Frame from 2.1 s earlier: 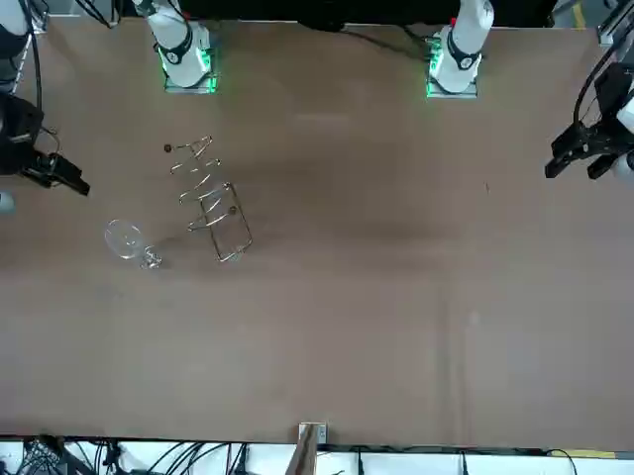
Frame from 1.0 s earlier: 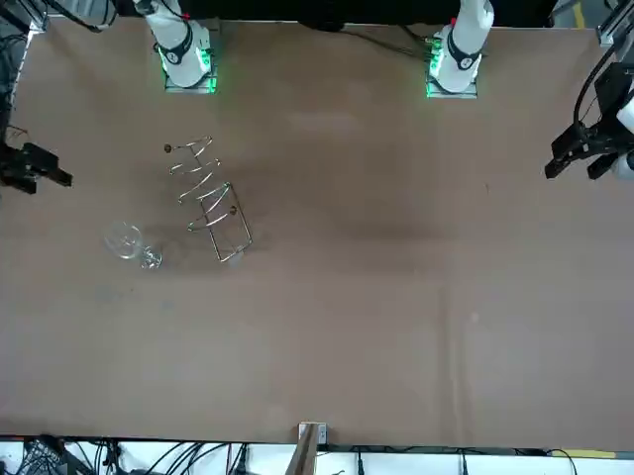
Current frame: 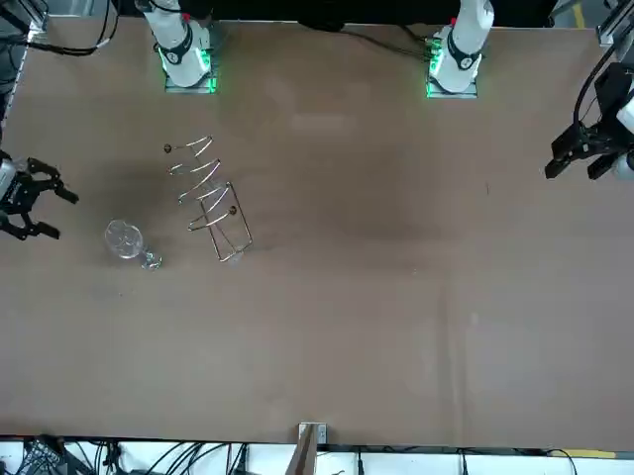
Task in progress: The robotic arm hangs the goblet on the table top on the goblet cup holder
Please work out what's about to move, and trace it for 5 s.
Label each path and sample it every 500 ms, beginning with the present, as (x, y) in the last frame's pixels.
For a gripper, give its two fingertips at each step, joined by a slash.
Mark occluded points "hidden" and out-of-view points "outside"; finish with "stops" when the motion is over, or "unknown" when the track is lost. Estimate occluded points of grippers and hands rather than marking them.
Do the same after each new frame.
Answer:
left gripper: (77, 200)/(58, 236) (90, 212)/(75, 246) (106, 226)/(96, 259) (118, 230)/(110, 264) (132, 236)/(124, 269) (140, 241)/(132, 274) (146, 245)/(137, 277) (152, 247)/(143, 278) (156, 249)/(148, 280) stops

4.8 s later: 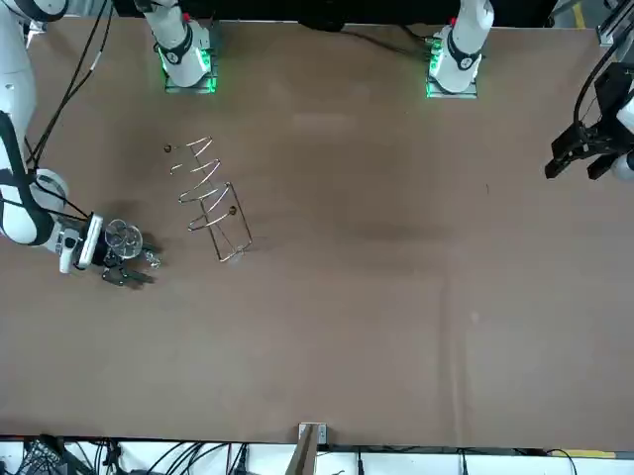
clear glass goblet: (132, 244) (132, 244) (131, 247) (129, 250) (125, 253) (119, 256) (107, 259) (114, 274) (113, 289) (110, 297) (110, 294)
left gripper: (160, 250)/(151, 280) (159, 254)/(152, 277) (158, 260)/(155, 271) (157, 264)/(155, 270) (152, 266)/(150, 272) (146, 269)/(144, 275) (125, 278)/(123, 284) (110, 285)/(108, 291) (100, 288)/(96, 297) (92, 286)/(87, 298) (93, 276)/(87, 287)

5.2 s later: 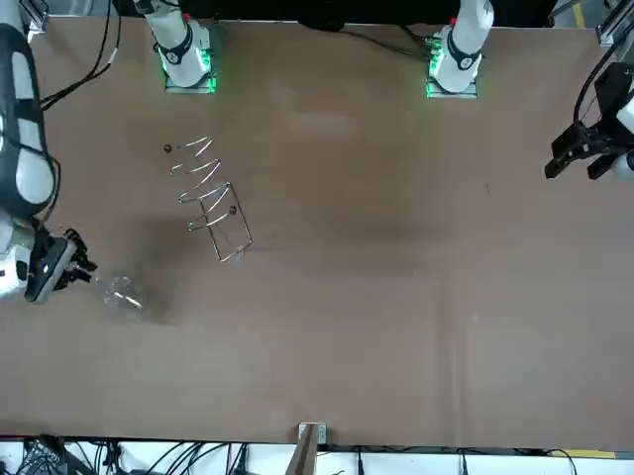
clear glass goblet: (112, 291) (114, 270) (115, 250) (121, 236) (131, 228) (141, 220) (153, 218) (163, 219) (173, 222) (181, 224) (188, 225)
left gripper: (97, 267)/(90, 278) (103, 242)/(99, 250) (109, 217)/(109, 223) (117, 205)/(118, 211) (131, 203)/(132, 209) (146, 201)/(146, 207) (159, 202)/(159, 208) (169, 204)/(168, 210) (181, 210)/(179, 216) (190, 214)/(188, 220) (197, 214)/(195, 220)

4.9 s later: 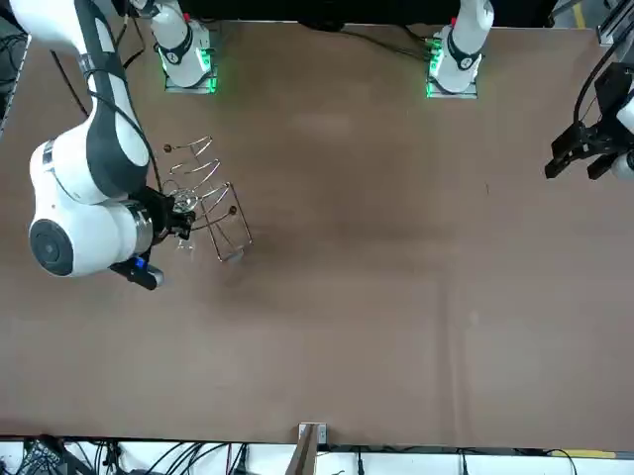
clear glass goblet: (186, 225) (190, 226) (188, 230) (187, 226) (187, 225) (187, 227) (187, 228) (188, 226) (190, 221) (194, 217) (203, 216)
left gripper: (195, 215)/(193, 221) (200, 213)/(198, 219) (198, 215)/(196, 221) (196, 214)/(194, 219) (197, 211)/(195, 217) (197, 212)/(195, 218) (197, 213)/(195, 219) (198, 212)/(196, 218) (200, 208)/(198, 214) (204, 205)/(202, 211) (211, 202)/(209, 208)

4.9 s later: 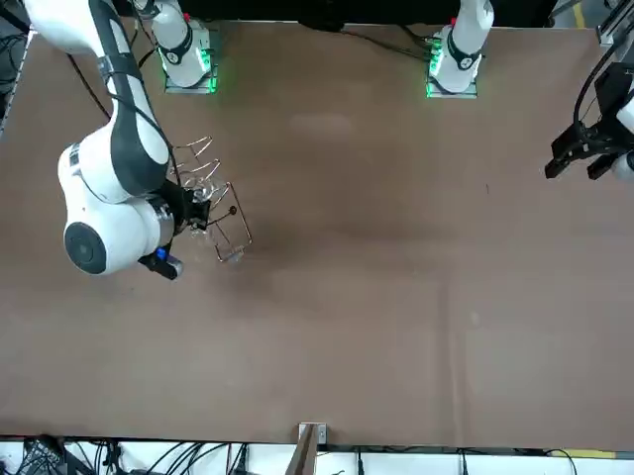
clear glass goblet: (201, 216) (207, 217) (214, 217) (226, 209) (233, 210) (215, 227) (212, 219) stops
left gripper: (210, 203)/(208, 209) (215, 200)/(213, 207) (218, 199)/(214, 210) (217, 202)/(211, 218) (217, 204)/(209, 224) (210, 208)/(202, 225) (182, 224)/(174, 236) (137, 246)/(134, 253) (100, 248)/(97, 256) (72, 236)/(69, 245) (70, 213)/(67, 222)

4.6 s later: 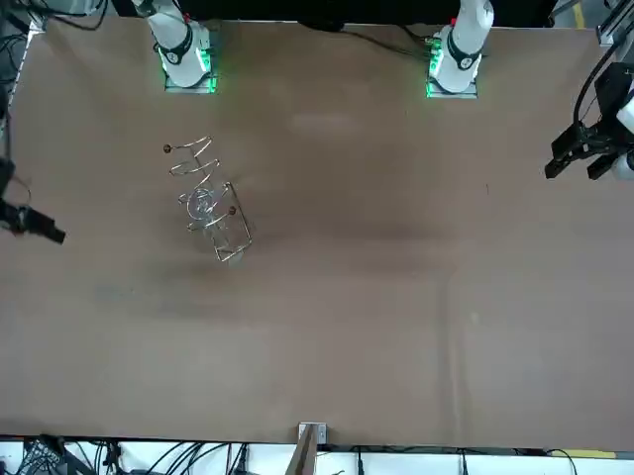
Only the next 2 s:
left gripper: (65, 234)/(61, 242) (72, 206)/(68, 215) (78, 178)/(75, 187) (81, 175)/(79, 185) (83, 173)/(81, 183)

